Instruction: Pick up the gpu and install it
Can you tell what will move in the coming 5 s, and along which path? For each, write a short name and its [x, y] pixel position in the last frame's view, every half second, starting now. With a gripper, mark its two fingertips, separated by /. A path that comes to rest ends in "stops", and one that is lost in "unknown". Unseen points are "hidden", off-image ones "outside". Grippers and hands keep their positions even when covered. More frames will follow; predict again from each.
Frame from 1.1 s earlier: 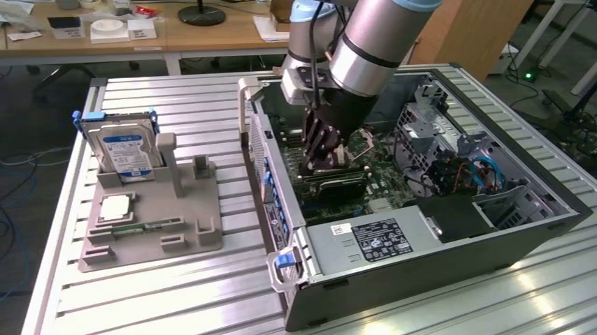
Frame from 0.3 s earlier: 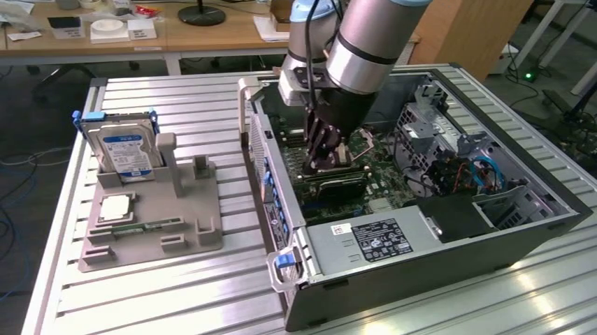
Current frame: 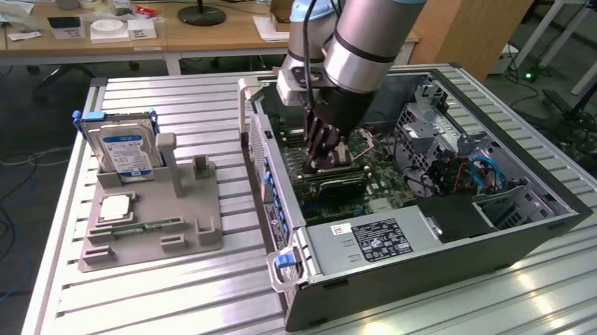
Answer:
gripper: [309, 172]/[309, 172] [309, 170]/[309, 170] [305, 170]/[305, 170] [305, 169]/[305, 169] [303, 168]/[303, 168] [297, 170]/[297, 170] [293, 172]/[293, 172] [292, 174]/[292, 174] stops

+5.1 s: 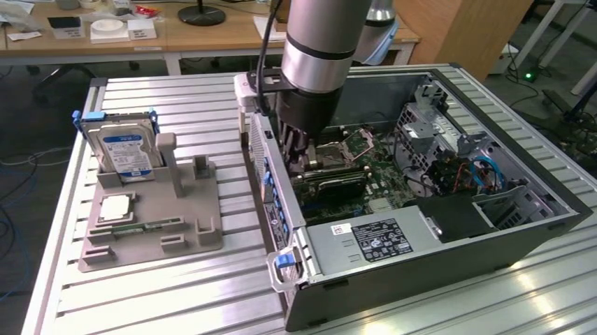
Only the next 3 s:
gripper: [289, 175]/[289, 175] [291, 175]/[291, 175] [295, 174]/[295, 174] [301, 173]/[302, 173] [318, 170]/[318, 170] [329, 169]/[329, 169] [335, 168]/[335, 168]

